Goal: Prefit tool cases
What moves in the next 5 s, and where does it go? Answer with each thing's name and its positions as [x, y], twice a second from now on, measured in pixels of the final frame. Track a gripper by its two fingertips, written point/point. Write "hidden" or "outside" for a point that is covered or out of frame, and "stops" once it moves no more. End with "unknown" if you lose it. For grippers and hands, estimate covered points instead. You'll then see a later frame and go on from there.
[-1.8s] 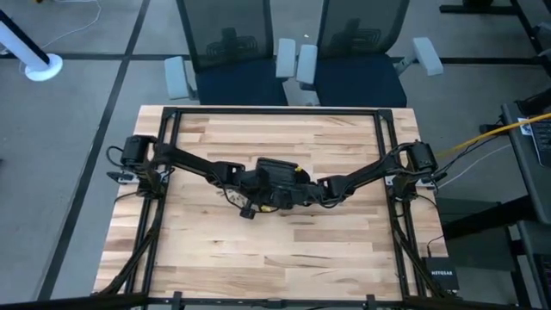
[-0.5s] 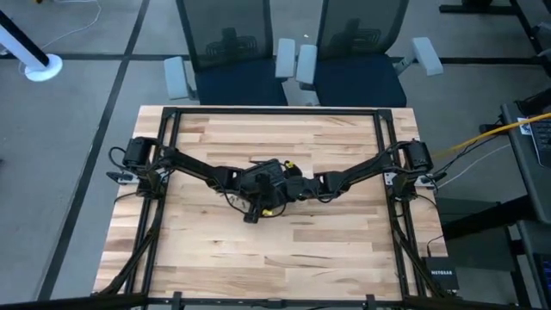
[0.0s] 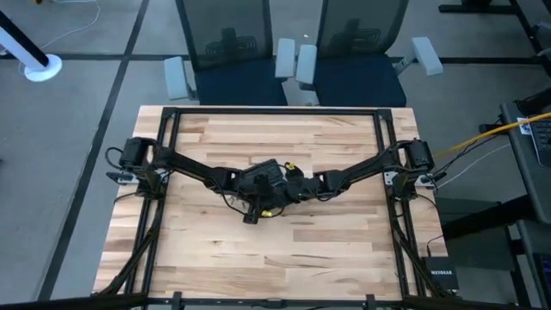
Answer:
robot's left gripper: [272, 204]/[272, 204] [276, 203]/[276, 203] [237, 198]/[237, 198] [226, 195]/[225, 199] [237, 188]/[237, 196] [242, 175]/[242, 181] [252, 176]/[252, 182] [265, 191]/[264, 197] [268, 196]/[267, 202] stops
robot's right gripper: [281, 198]/[281, 198] [281, 186]/[281, 186] [281, 186]/[281, 186] [281, 182]/[281, 182] [302, 166]/[302, 166] [299, 174]/[299, 174] [287, 188]/[287, 188] stops

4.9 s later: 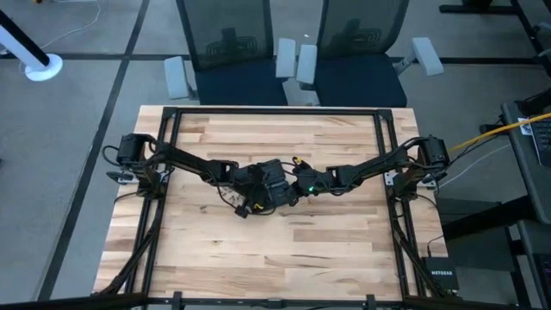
robot's left gripper: [269, 200]/[266, 205] [268, 198]/[265, 203] [267, 201]/[267, 201] [267, 197]/[267, 198] [269, 197]/[269, 197] [275, 196]/[275, 196] [258, 192]/[258, 192] [226, 190]/[226, 190] [240, 183]/[238, 192] [261, 190]/[261, 193] [265, 195]/[265, 195]
robot's right gripper: [285, 188]/[285, 188] [285, 188]/[285, 188] [281, 189]/[281, 189] [282, 188]/[282, 188] [281, 187]/[281, 187] [278, 193]/[278, 193] [278, 190]/[278, 190] [279, 190]/[279, 190] [279, 188]/[279, 188] [281, 197]/[281, 197] [277, 202]/[278, 201]

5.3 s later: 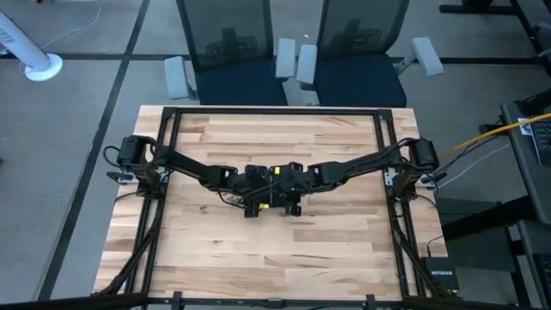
robot's left gripper: [269, 197]/[269, 197] [276, 196]/[276, 196] [276, 194]/[276, 194] [276, 193]/[276, 193] [276, 195]/[276, 195] [276, 195]/[276, 195] [233, 180]/[233, 180] [220, 176]/[220, 176] [221, 176]/[221, 176] [236, 181]/[236, 181] [246, 177]/[246, 177]
robot's right gripper: [281, 195]/[282, 190] [285, 186]/[285, 181] [284, 190]/[283, 185] [284, 192]/[284, 188] [284, 191]/[284, 190] [282, 189]/[282, 188] [259, 177]/[259, 177] [235, 166]/[235, 166] [234, 173]/[238, 167] [282, 138]/[282, 137] [316, 125]/[316, 125]

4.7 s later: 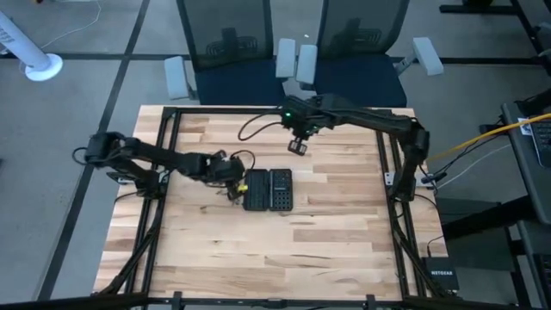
black plastic tool case: [268, 189] [271, 192] [274, 194] [276, 195] stops
robot's left gripper: [240, 176]/[240, 176] [251, 178]/[251, 178] [262, 171]/[262, 171] [261, 190]/[261, 190] [267, 204]/[267, 204] [269, 204]/[269, 204] [269, 204]/[269, 204] [269, 204]/[269, 204] [270, 203]/[270, 203] [271, 196]/[271, 196] [239, 164]/[239, 164]
robot's right gripper: [298, 132]/[298, 132] [329, 128]/[329, 128] [316, 175]/[316, 175] [290, 195]/[290, 194] [280, 204]/[281, 197] [282, 204]/[283, 198] [281, 200]/[281, 195] [281, 198]/[281, 198] [284, 197]/[284, 197] [280, 190]/[280, 190] [268, 166]/[268, 166]

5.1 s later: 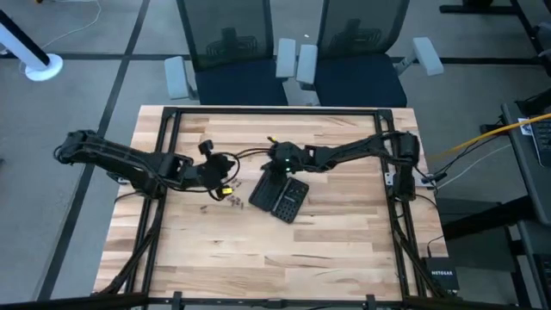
robot's left gripper: [235, 163]/[235, 163] [234, 166]/[234, 166] [261, 176]/[261, 176] [284, 185]/[284, 185] [283, 189]/[283, 189] [282, 189]/[282, 189] [281, 189]/[281, 189] [273, 189]/[273, 189] [275, 184]/[275, 184] [281, 185]/[281, 185] [281, 190]/[281, 190]
robot's right gripper: [262, 168]/[262, 168] [242, 173]/[244, 167] [300, 183]/[301, 177] [306, 189]/[307, 185] [303, 188]/[304, 184] [301, 181]/[301, 181] [300, 180]/[300, 180] [301, 151]/[301, 151] [301, 159]/[304, 155] [301, 181]/[302, 176] [306, 183]/[307, 180]

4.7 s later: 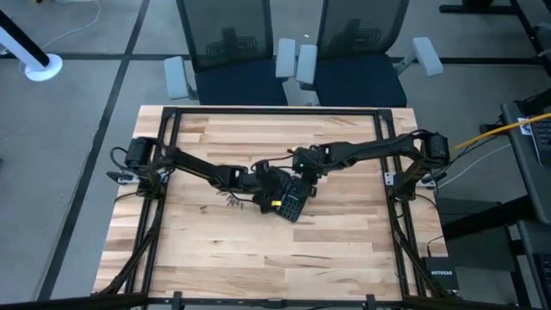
robot's right gripper: [303, 178]/[304, 174] [304, 183]/[305, 180] [304, 186]/[305, 182] [304, 184]/[304, 184] [301, 180]/[301, 180] [305, 160]/[306, 159] [302, 179]/[305, 173] [301, 180]/[303, 174] [300, 184]/[302, 179] [300, 184]/[301, 181] [298, 181]/[298, 181]

